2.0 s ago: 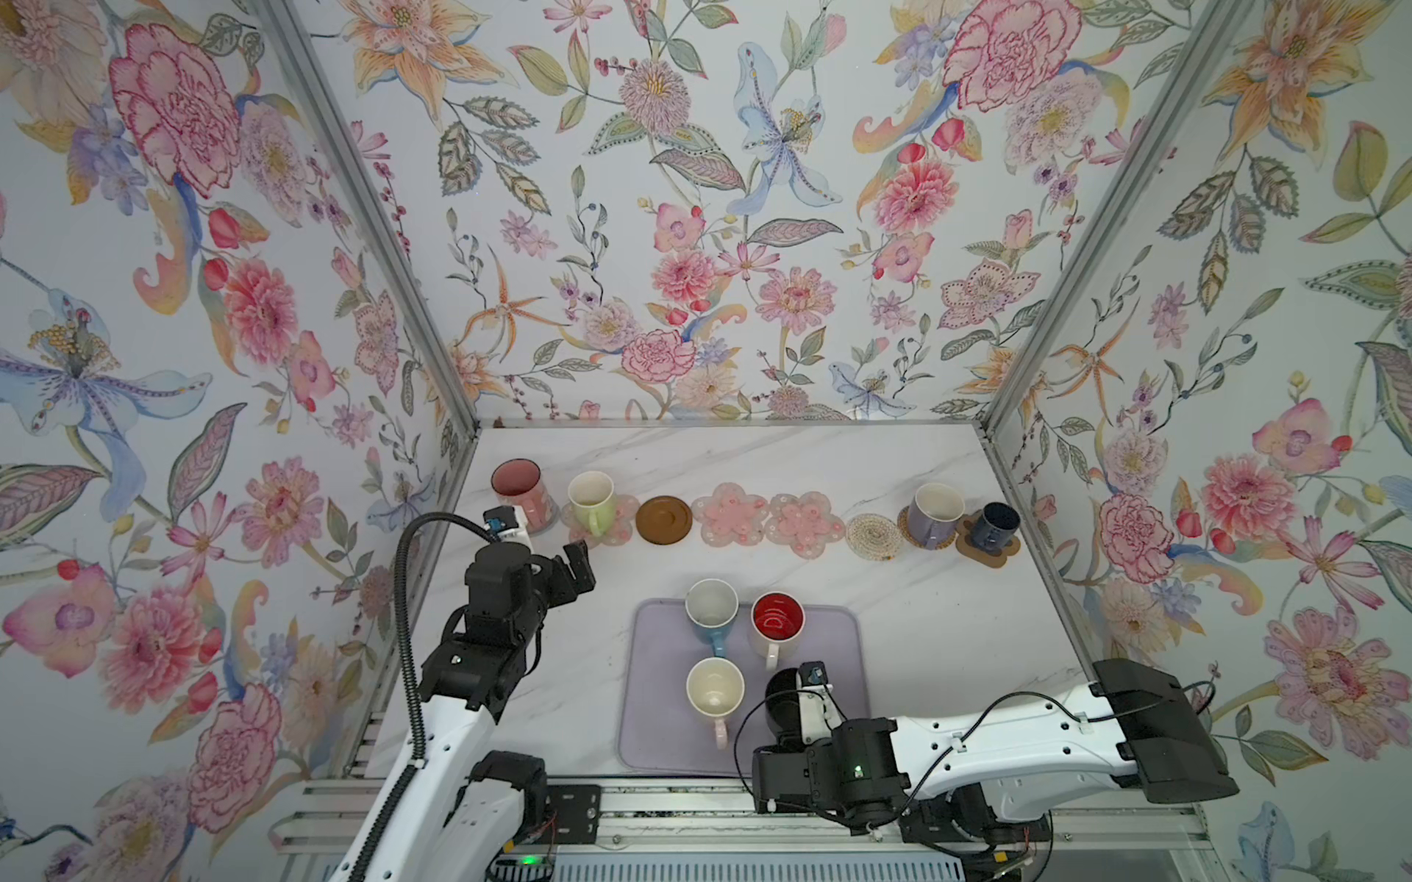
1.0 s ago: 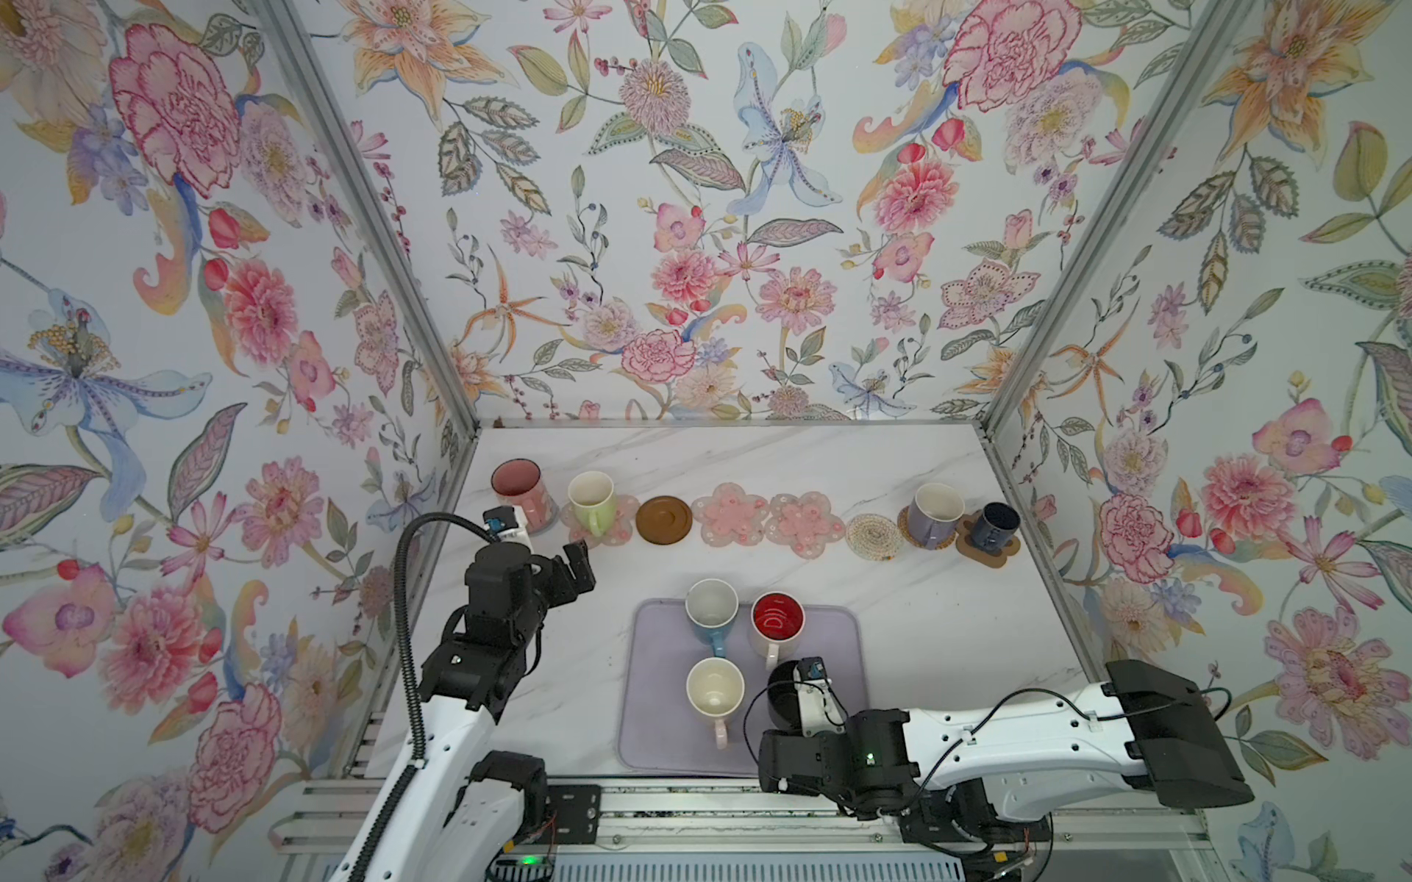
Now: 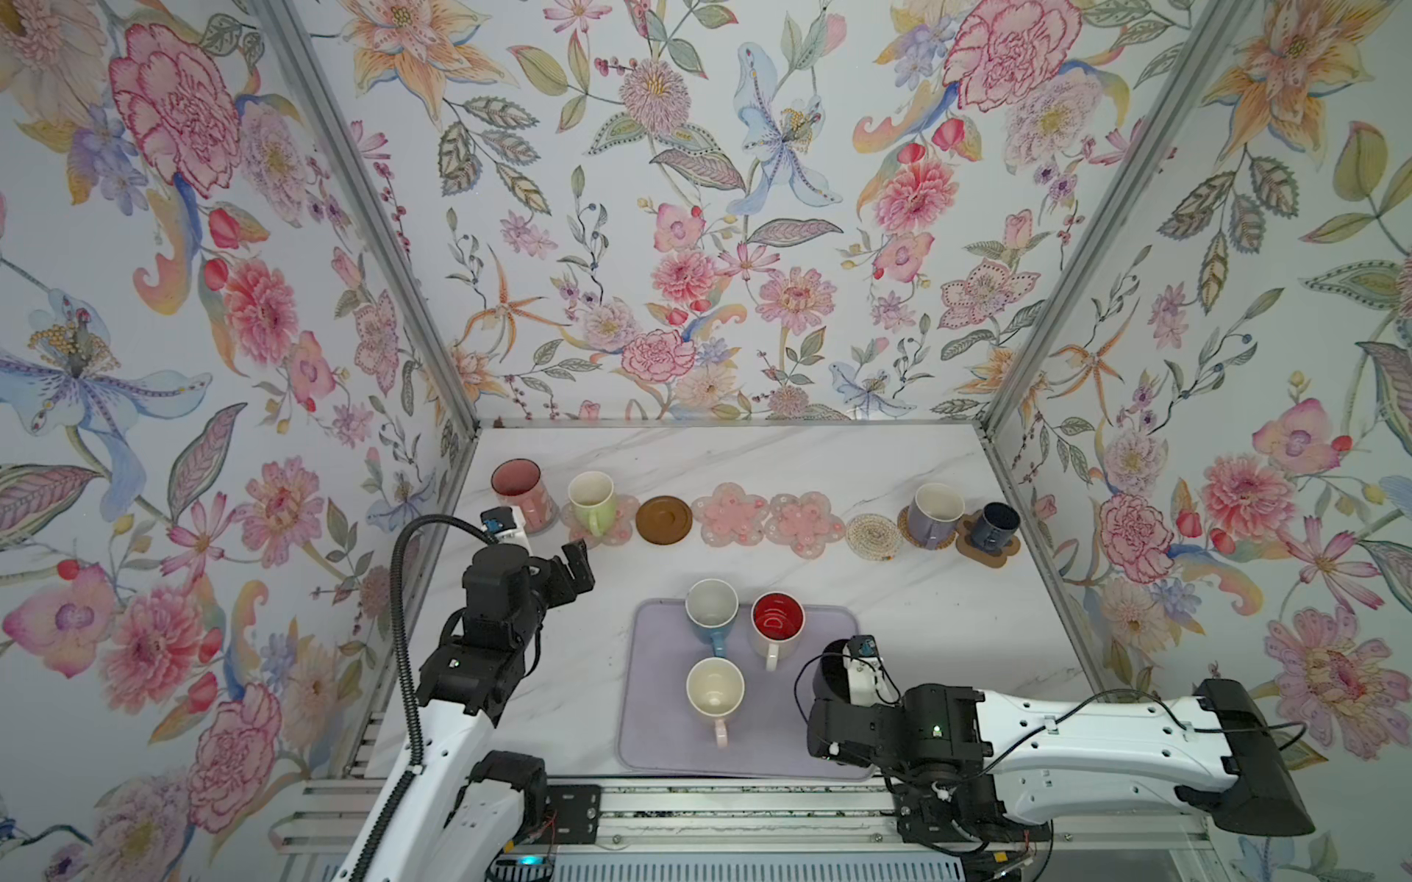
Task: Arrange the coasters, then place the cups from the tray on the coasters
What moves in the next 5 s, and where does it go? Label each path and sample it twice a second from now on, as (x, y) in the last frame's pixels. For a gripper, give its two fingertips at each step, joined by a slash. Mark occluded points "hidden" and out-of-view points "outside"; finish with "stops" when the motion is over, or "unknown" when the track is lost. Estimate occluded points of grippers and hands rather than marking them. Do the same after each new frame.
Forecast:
black mug: (847, 675) (891, 598) (898, 531) (895, 521) stops
right gripper: (832, 708)/(843, 708) (880, 624)/(891, 624) (891, 558)/(902, 558) (889, 547)/(900, 547) (887, 536)/(898, 536) (887, 536)/(898, 536) (886, 537)/(897, 537) (884, 537)/(895, 537) (884, 533)/(898, 534) (886, 521)/(909, 524) (889, 510)/(920, 514)

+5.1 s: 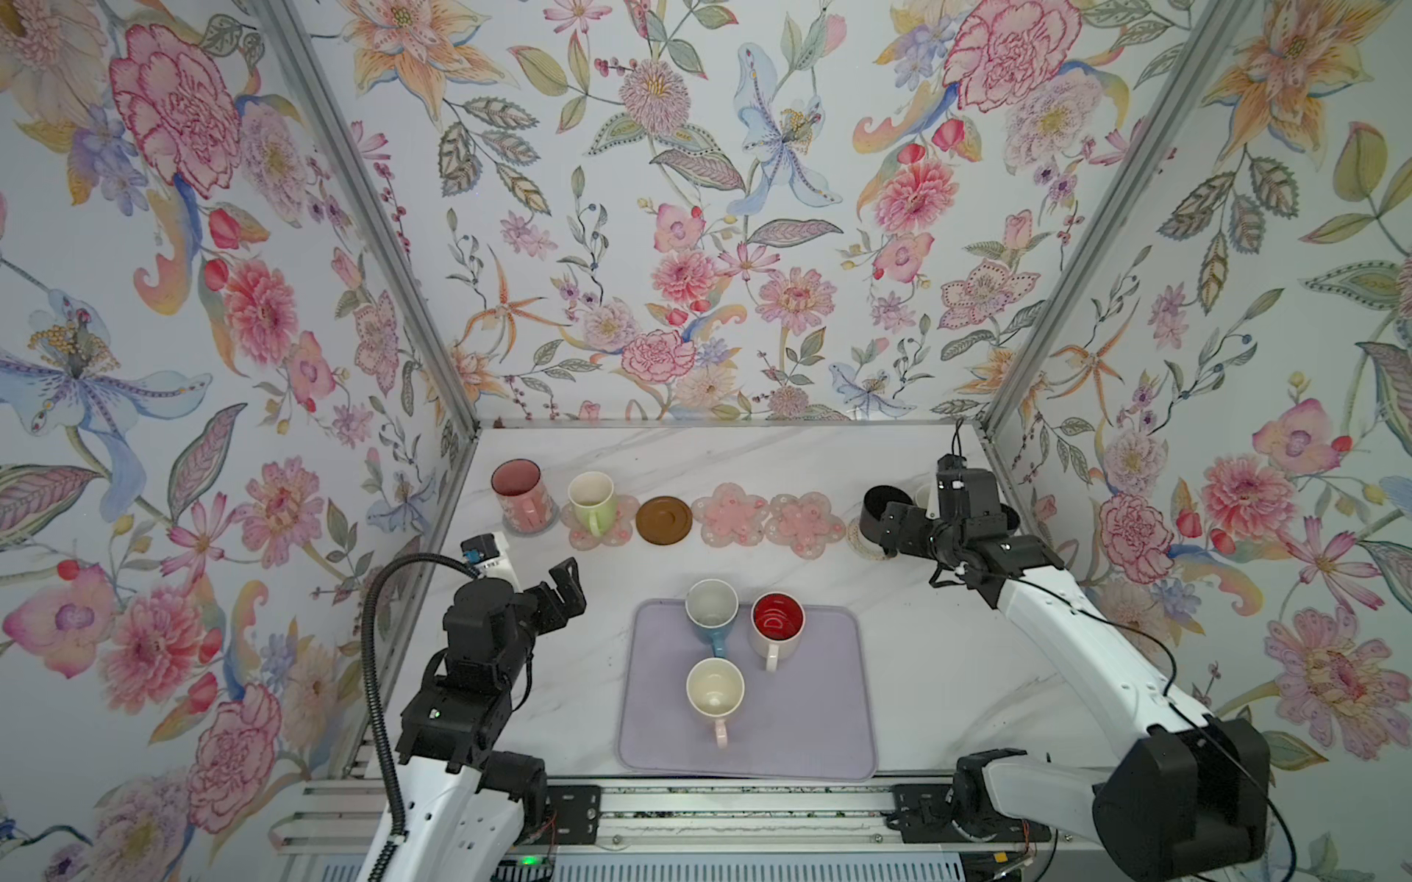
left gripper: (527, 569)/(563, 560) (540, 567)/(575, 560) (558, 565)/(593, 560) (636, 608)/(667, 607) (681, 678)/(709, 681) (704, 711)/(733, 716) (710, 721)/(742, 725) (709, 723)/(739, 726) (713, 726)/(732, 727) stops

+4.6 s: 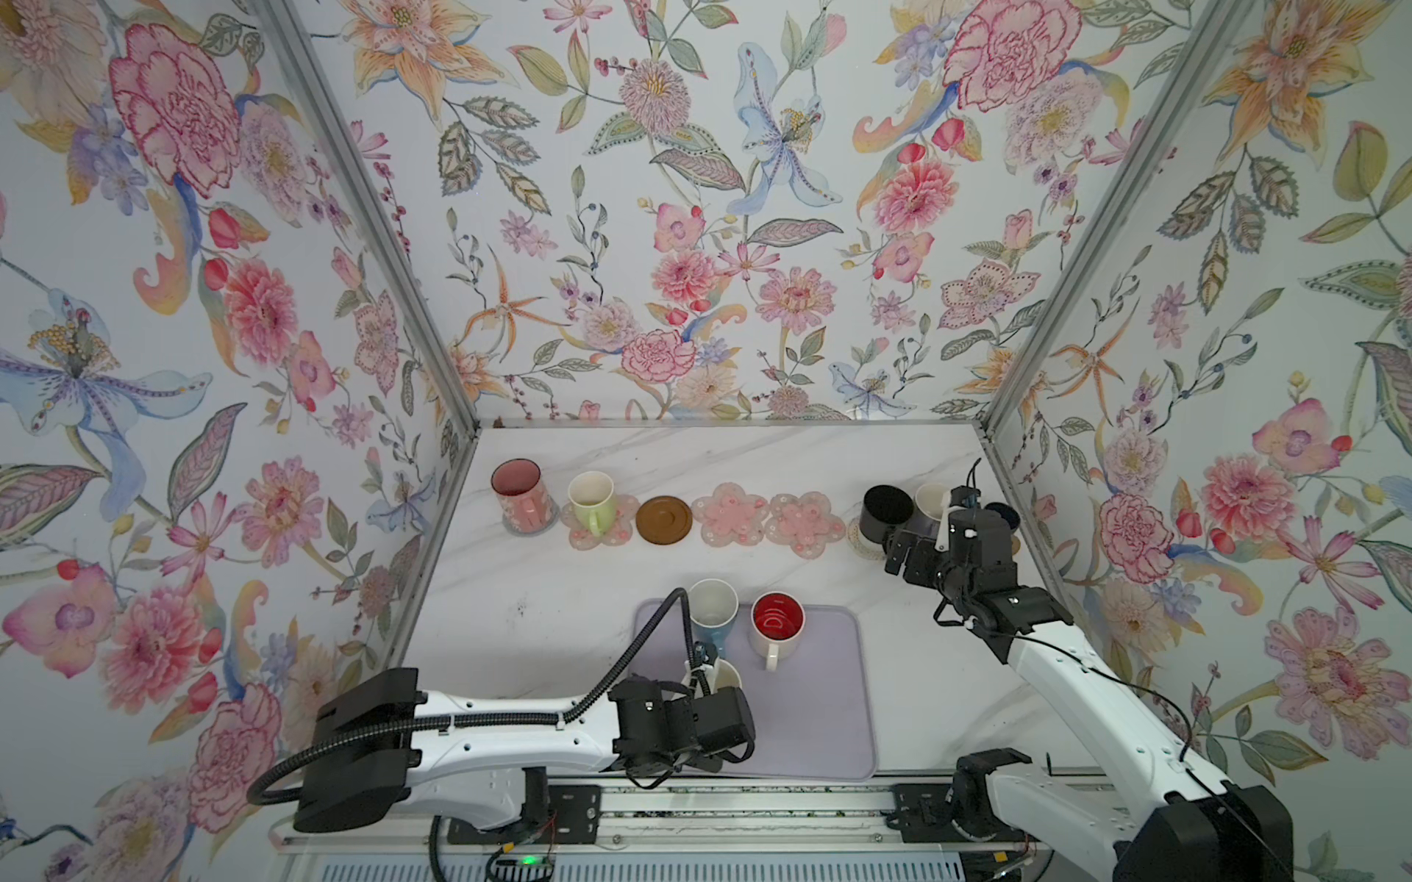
cream mug with pink handle: (713, 692) (705, 690) (678, 681) (629, 635) (615, 536) (642, 496) (654, 491) stops
left gripper: (715, 728)/(726, 728) (709, 725)/(721, 725) (683, 714)/(694, 714) (635, 666)/(646, 666) (615, 564)/(627, 564) (640, 520)/(651, 520) (649, 513)/(660, 513) stops

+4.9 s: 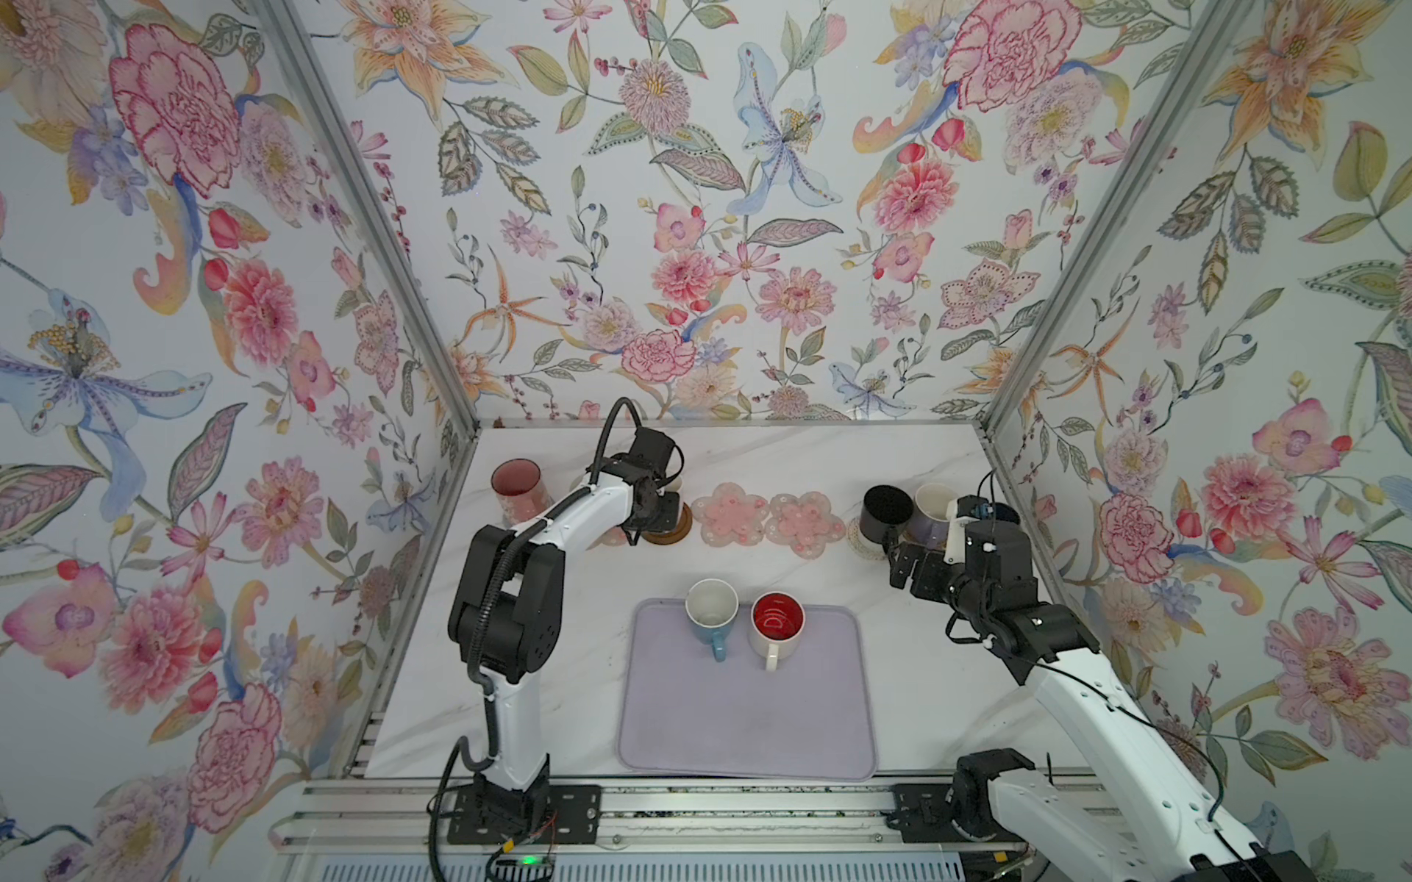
left gripper: (651, 516)/(662, 516) (651, 516)/(662, 516) (651, 516)/(662, 516) (651, 516)/(662, 516) (651, 521)/(662, 521) (649, 524)/(665, 524) (644, 515)/(671, 514) (612, 530)/(644, 526) (581, 557)/(615, 552) (568, 567)/(604, 561) (562, 569)/(597, 562)
right gripper: (900, 542)/(933, 547) (901, 542)/(934, 547) (902, 542)/(935, 547) (902, 542)/(935, 547) (904, 542)/(937, 547) (905, 542)/(938, 547) (905, 542)/(938, 547) (902, 542)/(935, 547) (872, 561)/(905, 563) (825, 602)/(858, 601) (787, 637)/(819, 634)

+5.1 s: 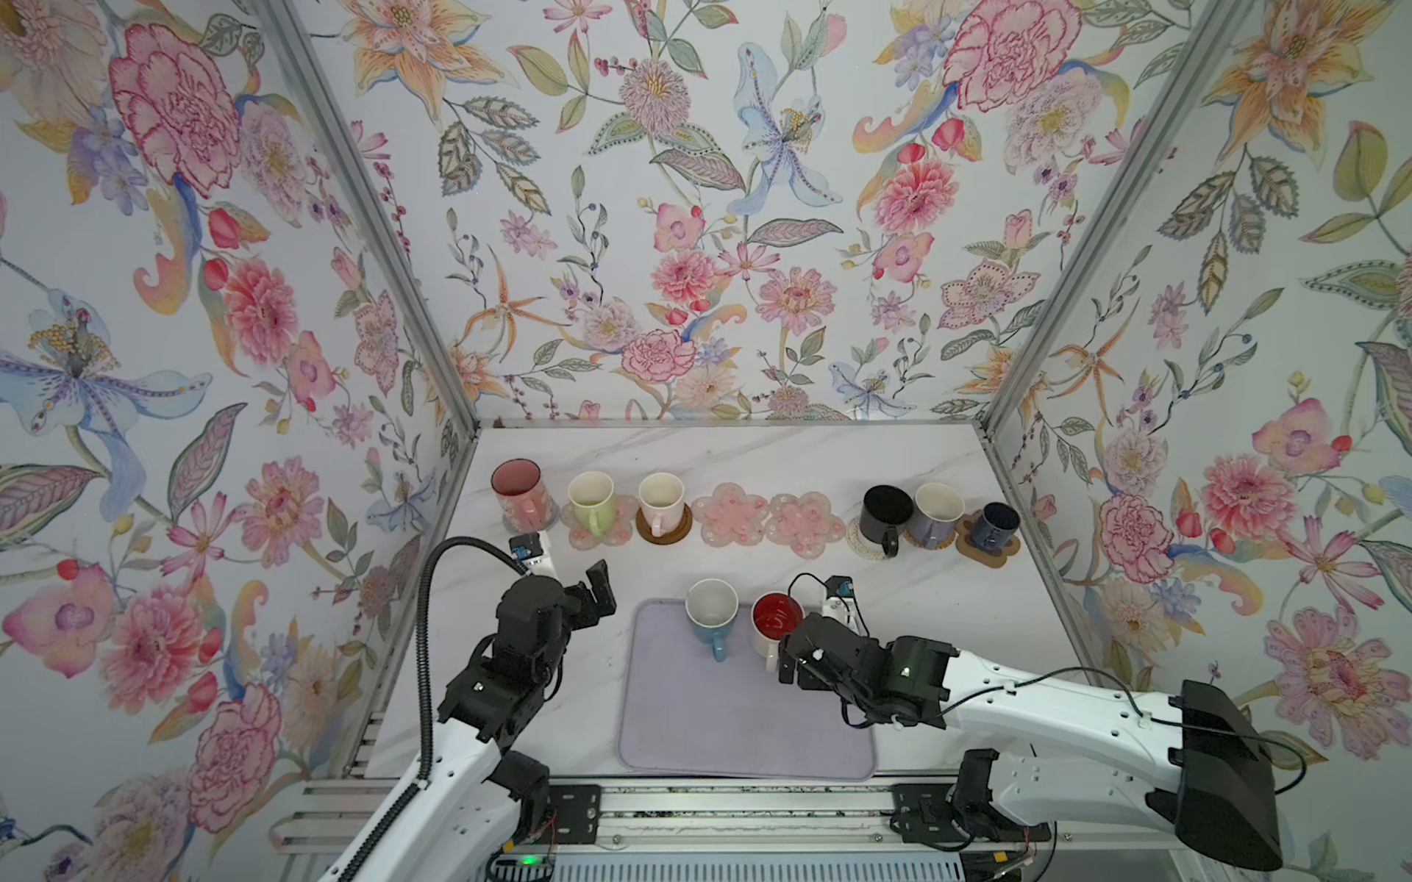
white mug with red interior: (777, 624) (777, 624) (785, 620) (785, 620) (787, 620) (789, 620) (806, 613) (825, 595) (834, 538) (824, 509) (815, 507)
right gripper: (781, 642)/(812, 639) (761, 650)/(790, 650) (783, 650)/(799, 650) (778, 652)/(791, 652) (777, 653)/(788, 653) (779, 653)/(790, 653) (797, 646)/(808, 646) (816, 627)/(827, 627) (825, 568)/(837, 568) (817, 536)/(828, 536) (811, 531)/(822, 531)

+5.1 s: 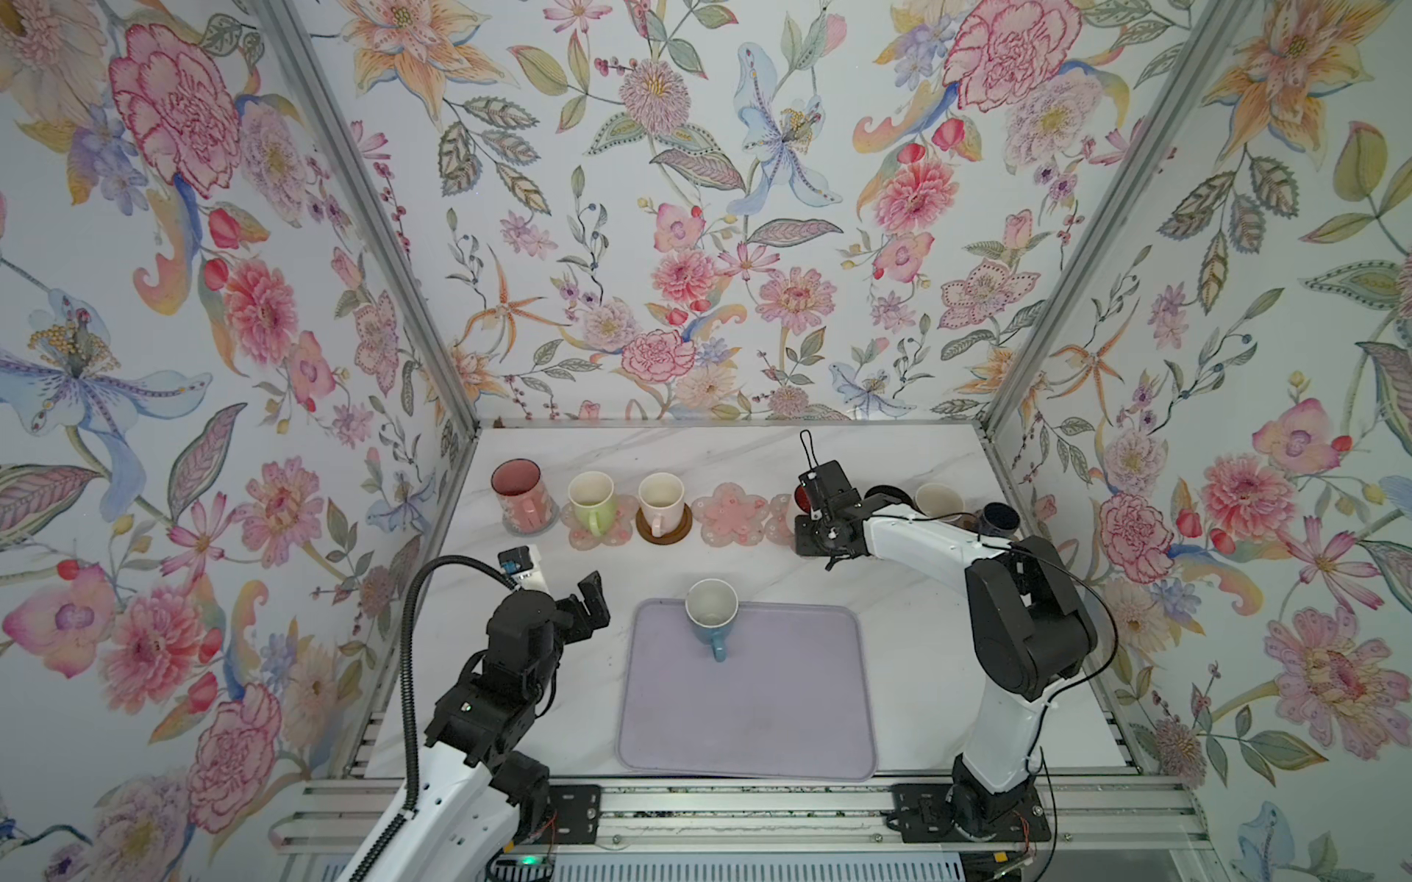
left gripper: (554, 580)/(589, 573) (554, 580)/(589, 573) (554, 580)/(589, 573) (554, 580)/(589, 573) (554, 580)/(589, 573) (554, 580)/(589, 573) (554, 583)/(589, 576) (554, 587)/(589, 580) (565, 589)/(601, 584) (627, 607)/(663, 606) (695, 631)/(728, 633)
right gripper: (810, 531)/(821, 531) (808, 529)/(819, 529) (805, 527)/(816, 527) (805, 527)/(816, 527) (804, 527)/(817, 527) (803, 527)/(818, 527) (821, 531)/(842, 532) (843, 537)/(871, 539) (860, 539)/(894, 541) (868, 540)/(901, 542) (871, 542)/(905, 545)

